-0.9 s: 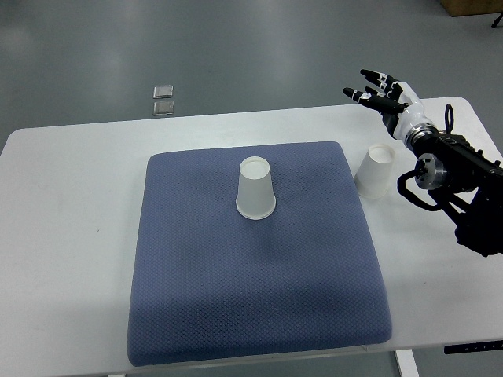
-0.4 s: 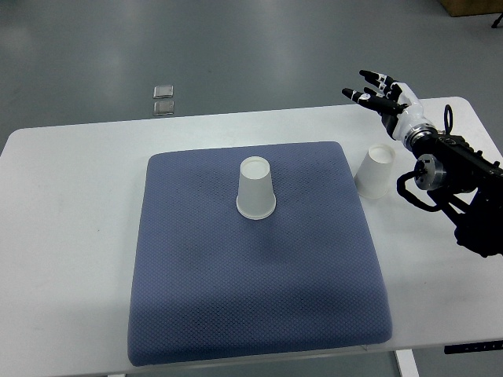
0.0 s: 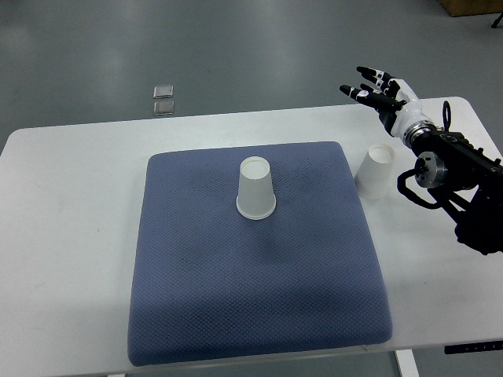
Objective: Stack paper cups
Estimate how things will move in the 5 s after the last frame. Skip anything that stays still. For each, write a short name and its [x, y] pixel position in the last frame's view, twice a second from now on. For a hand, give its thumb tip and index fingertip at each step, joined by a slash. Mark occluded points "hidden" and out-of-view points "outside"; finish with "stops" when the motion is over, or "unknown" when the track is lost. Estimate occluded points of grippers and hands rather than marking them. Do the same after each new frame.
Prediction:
white paper cup: [375, 171] [375, 171] [375, 171] [375, 171] [375, 171] [374, 165] [372, 159] [358, 128] [309, 118] [273, 137] [262, 145]
right robot hand: [341, 88]/[358, 68] [341, 85]/[358, 65] [344, 89]/[359, 66] [349, 135]/[348, 103] [362, 170]/[349, 138] [368, 171]/[355, 141] [373, 164]/[361, 136] [365, 132]/[353, 103] [320, 122]/[299, 91] [285, 141]/[261, 112] [272, 148]/[249, 120]

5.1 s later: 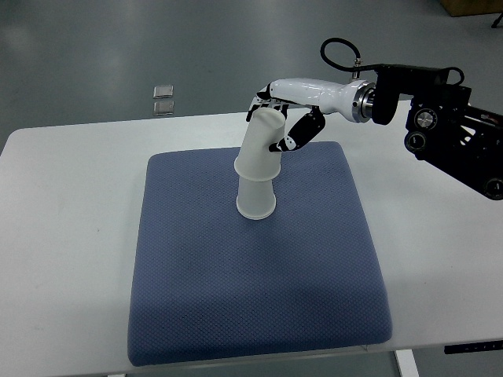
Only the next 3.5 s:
white paper cup: [260, 145] [252, 150] [255, 151] [255, 151] [254, 152] [256, 176] [256, 185] [256, 185]
right robot hand: [270, 148]/[248, 120] [262, 153]/[239, 126] [265, 154]/[241, 126] [267, 155]/[241, 128] [270, 158]/[240, 130] [272, 162]/[243, 132] [297, 146]/[283, 120] [336, 118]/[349, 100]

